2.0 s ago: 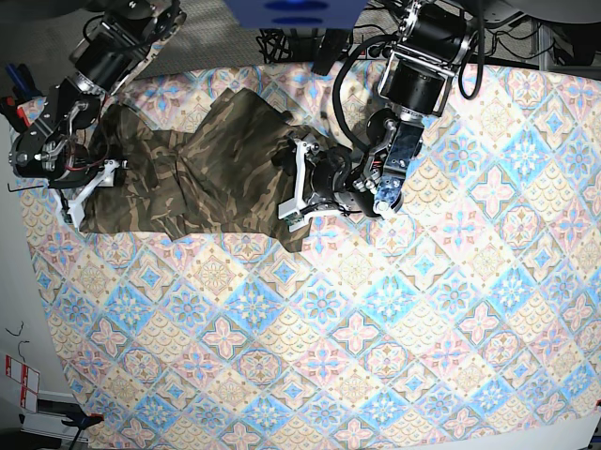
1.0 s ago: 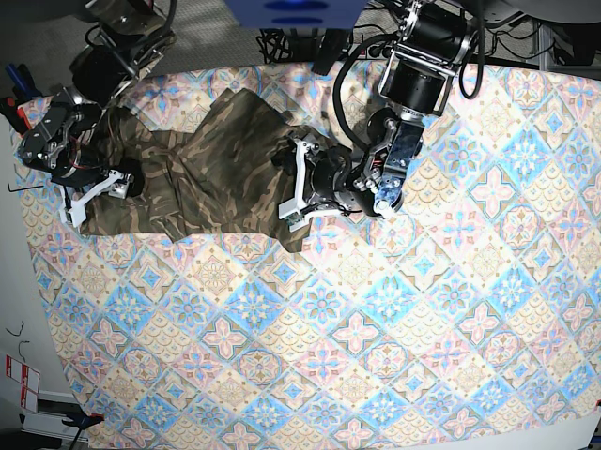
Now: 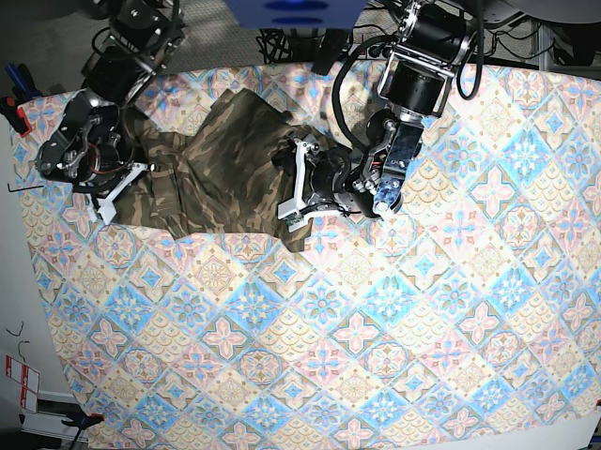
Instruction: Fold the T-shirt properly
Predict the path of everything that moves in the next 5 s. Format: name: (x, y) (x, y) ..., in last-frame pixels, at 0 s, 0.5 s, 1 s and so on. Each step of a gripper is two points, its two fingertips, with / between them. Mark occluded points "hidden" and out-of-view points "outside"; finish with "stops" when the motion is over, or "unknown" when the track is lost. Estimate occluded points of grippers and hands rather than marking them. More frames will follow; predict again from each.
camouflage T-shirt: (215, 172) (209, 175) (217, 186) (245, 179) (278, 172) (281, 169) (281, 169) (281, 168) (283, 167) (288, 169) (299, 166)
robot's left gripper: (301, 171)/(286, 151) (292, 170)/(277, 150) (286, 173)/(272, 152) (286, 174)/(272, 153) (348, 183)/(330, 166) (362, 181)/(338, 163) (406, 190)/(376, 178) (394, 188)/(365, 173) (394, 184)/(367, 164) (403, 217)/(376, 187) (393, 210)/(367, 179)
robot's right gripper: (146, 159)/(143, 158) (118, 183)/(115, 182) (146, 202)/(143, 203) (249, 178)/(247, 181) (273, 166)/(272, 169) (289, 148)/(288, 151) (312, 158)/(305, 185) (297, 233)/(297, 233) (221, 193)/(220, 195) (263, 131)/(262, 132) (304, 164)/(304, 165)

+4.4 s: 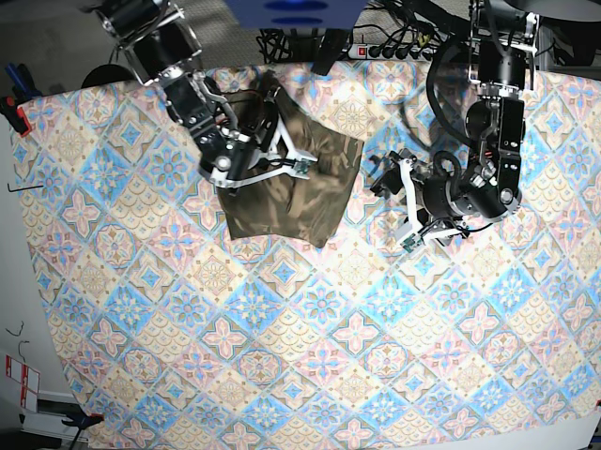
camouflage T-shirt: (285, 170) (297, 167) (308, 164) (309, 163) (308, 164) (314, 165) (318, 168) (318, 168) (318, 168) (306, 176) (282, 192)
robot's left gripper: (406, 213)/(379, 183) (402, 216)/(375, 186) (386, 210)/(361, 179) (336, 212)/(315, 175) (382, 202)/(360, 173) (387, 262)/(356, 230) (396, 171)/(374, 140) (397, 140)/(396, 139) (400, 140)/(400, 139) (374, 182)/(373, 180) (326, 218)/(326, 217)
robot's right gripper: (260, 133)/(259, 135) (310, 160)/(310, 161) (288, 193)/(287, 194) (189, 233)/(187, 234) (188, 214)/(187, 215) (184, 213)/(183, 214) (177, 213)/(176, 214) (176, 197)/(175, 198) (177, 200)/(176, 201) (171, 186)/(170, 187) (152, 167)/(151, 168)

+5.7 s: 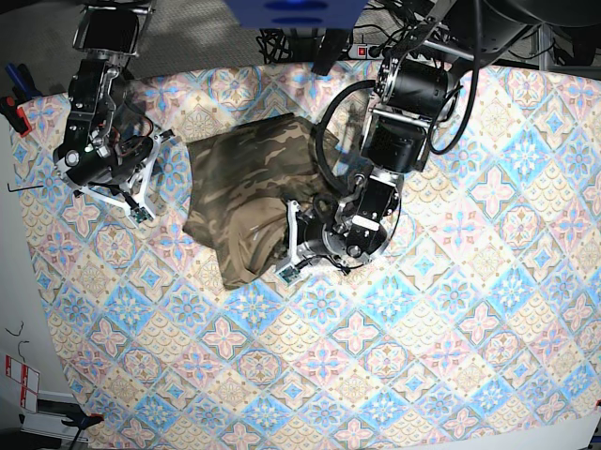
robot's left gripper: (275, 232)/(275, 231) (272, 275)/(271, 274) (351, 230)/(350, 229) (403, 186)/(402, 185) (418, 162)/(417, 161) (441, 124)/(440, 124) (439, 83)/(438, 83) (418, 24)/(417, 23) (410, 22)/(408, 21) (377, 13)/(376, 13) (372, 16)/(371, 16)
robot's right gripper: (141, 162)/(140, 163) (138, 175)/(137, 176) (139, 172)/(137, 173) (149, 141)/(148, 142) (150, 101)/(148, 102) (156, 64)/(154, 64) (157, 48)/(156, 49) (166, 16)/(165, 16) (191, 2)/(190, 3) outside (226, 1)/(225, 1)

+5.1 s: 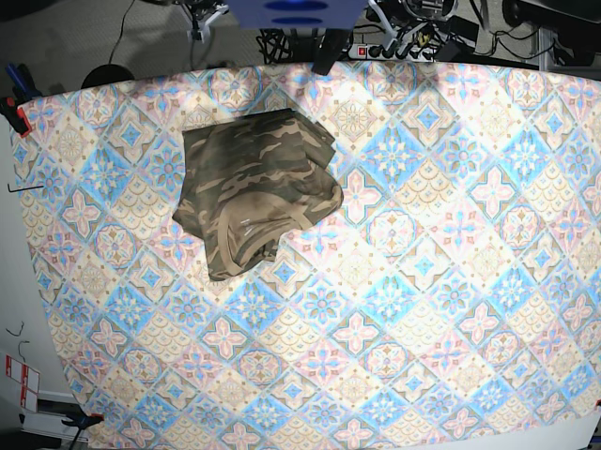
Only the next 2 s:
robot's left gripper: (370, 11)/(369, 10) (383, 20)/(382, 20) (417, 39)/(416, 39) (397, 33)/(396, 32) (396, 39)/(395, 39)
robot's right gripper: outside (226, 4)/(225, 4) (176, 8)/(175, 8) (194, 8)/(193, 7) (206, 10)/(205, 10)

